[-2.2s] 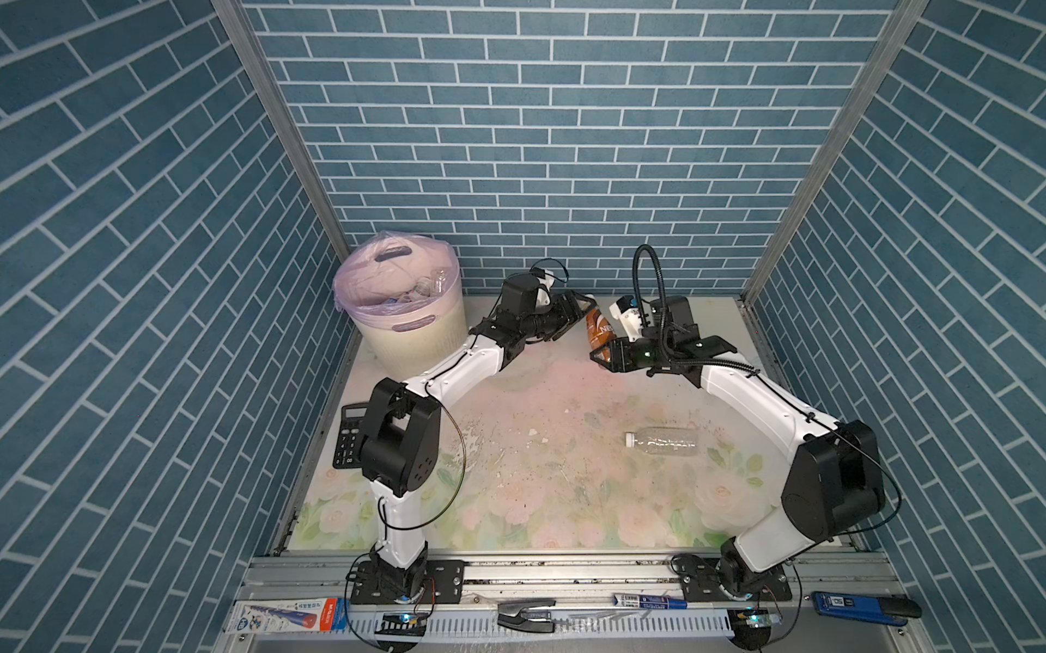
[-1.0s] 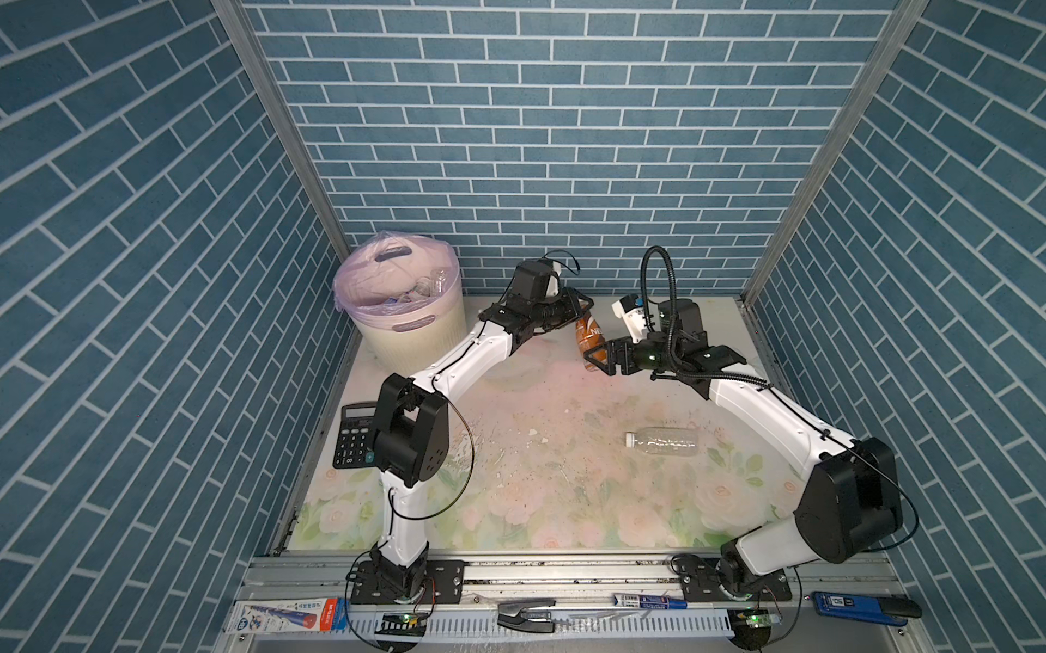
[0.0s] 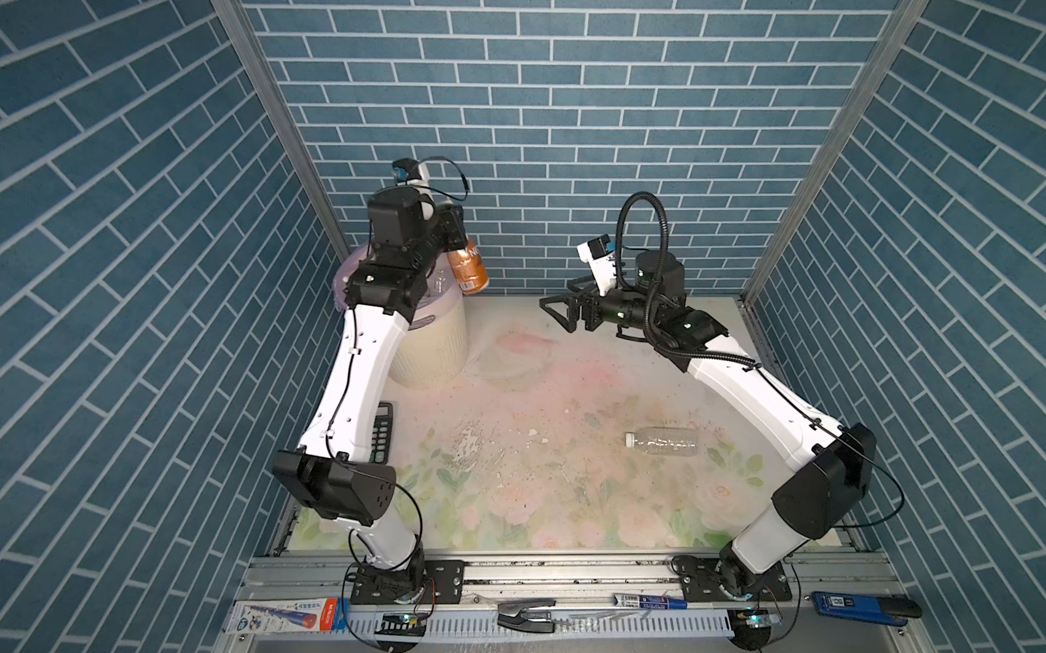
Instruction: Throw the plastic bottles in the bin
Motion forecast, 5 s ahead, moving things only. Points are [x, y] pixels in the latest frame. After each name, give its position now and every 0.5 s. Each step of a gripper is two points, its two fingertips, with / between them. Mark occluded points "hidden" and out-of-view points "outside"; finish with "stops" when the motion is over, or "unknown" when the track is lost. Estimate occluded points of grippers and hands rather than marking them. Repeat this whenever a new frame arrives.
orange-brown plastic bottle: [466, 264] [384, 214] [401, 257] [418, 273] hidden [418, 273] stops
clear plastic bottle: [662, 439] [662, 439] [662, 439] [662, 439] [662, 439] [662, 439] [662, 439] [662, 439] [655, 439] [634, 435] [604, 420]
robot's left gripper: [443, 212]/[460, 208] [341, 146]/[366, 143] [360, 235]/[406, 224] [393, 213]/[445, 204] [502, 268]/[546, 271] [542, 335]/[582, 338] [537, 353]/[575, 354] stops
robot's right gripper: [542, 301]/[568, 285] [522, 308]/[546, 289] [521, 310]/[545, 290] [525, 314]/[552, 297] [580, 330]/[613, 322] [626, 389]/[665, 384] [648, 429]/[691, 425] [665, 445]/[709, 447] [652, 435]/[692, 441] [632, 429]/[667, 440] [600, 435]/[635, 444]

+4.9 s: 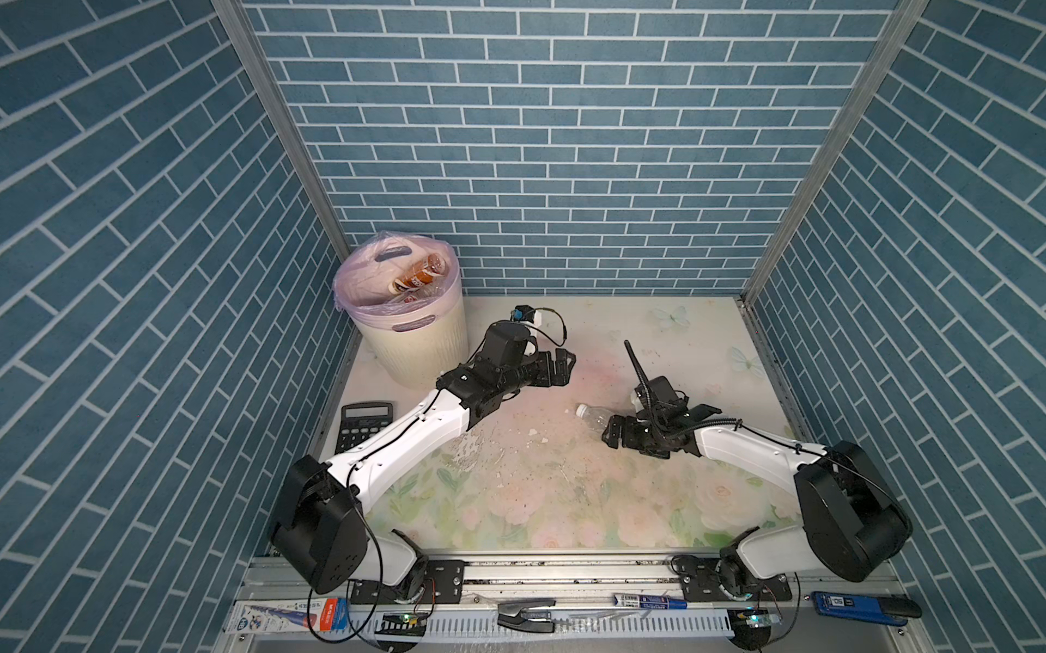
clear plastic bottle: [608, 423] [597, 415] [596, 414] [595, 411] [594, 405] [591, 394] [582, 372] [577, 372] [572, 370] [542, 349] [465, 280]
robot's left gripper: [537, 358]/[575, 359] [533, 354]/[571, 355] [523, 358]/[559, 355] [519, 360]/[554, 353] [521, 363]/[553, 352] [533, 370]/[561, 355] [549, 360]/[572, 345] [562, 351]/[572, 344] [560, 347]/[570, 341] [536, 320]/[547, 314] [471, 252]/[484, 246]
robot's right gripper: [604, 438]/[639, 446] [605, 427]/[643, 428] [598, 420]/[632, 408] [594, 434]/[617, 421] [598, 432]/[613, 425] [591, 417]/[605, 411] [581, 396]/[595, 390] [576, 391]/[589, 386] [571, 390]/[587, 384] [563, 373]/[590, 364] [552, 315]/[579, 301]

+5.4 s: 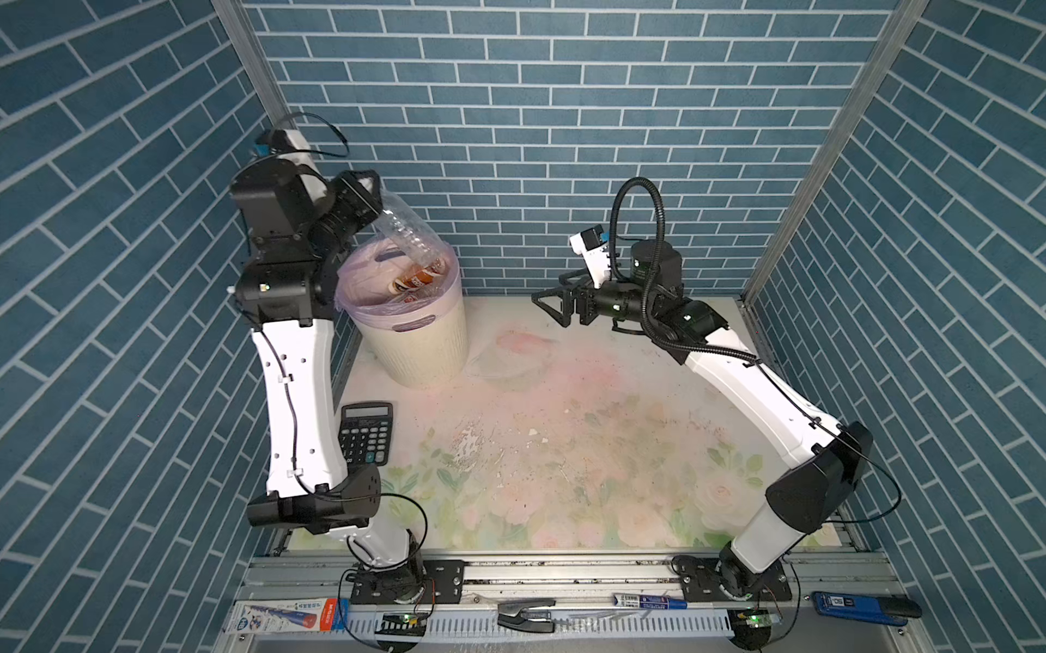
orange-brown plastic bottle: [418, 273] [418, 273] [418, 275] [418, 279] hidden hidden hidden hidden hidden [587, 286] [587, 286]
clear plastic bottle: [409, 230] [399, 269] [399, 287] [405, 292] hidden hidden hidden hidden hidden [551, 289] [551, 289]
cream bin with purple liner: [405, 309] [405, 309] [405, 309] [405, 309] [409, 309] [439, 311] [515, 309] [559, 310] stops
robot's left gripper: [364, 186]/[377, 175] [353, 222]/[368, 205] [390, 259]/[420, 231] [433, 270]/[465, 264] [459, 283]/[474, 282] [489, 283]/[491, 283] [569, 291]/[571, 291] [614, 300]/[618, 301] [602, 272]/[640, 282] [494, 243]/[537, 249] [377, 343]/[420, 328]
robot's right gripper: [533, 297]/[558, 280] [526, 304]/[551, 287] [523, 310]/[548, 294] [524, 309]/[550, 294] [525, 310]/[552, 294] [539, 306]/[569, 294] [600, 299]/[635, 298] [629, 303]/[666, 306] [650, 304]/[688, 309] [666, 308]/[708, 314] [693, 327]/[739, 336]

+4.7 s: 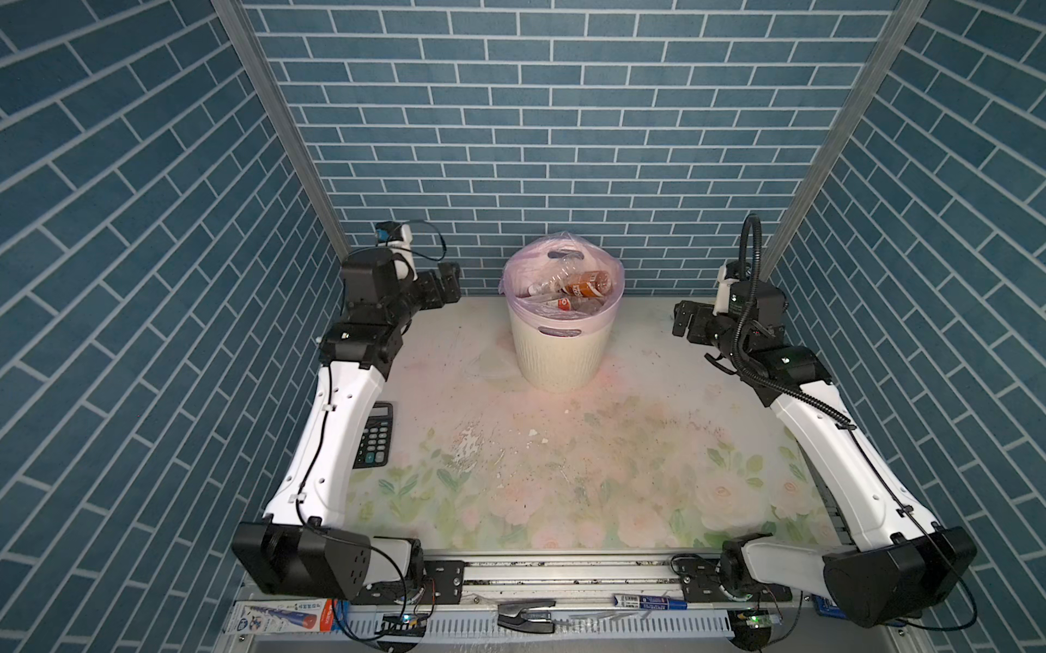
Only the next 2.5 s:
robot's left gripper: [415, 273]/[459, 267] [376, 370]/[417, 355] [377, 395]/[417, 383] [397, 390]/[438, 385] stops
robot's right gripper: [678, 307]/[724, 314] [697, 349]/[741, 358] [706, 383]/[750, 394] [701, 386]/[744, 394] [707, 382]/[750, 391] [711, 384]/[753, 395]

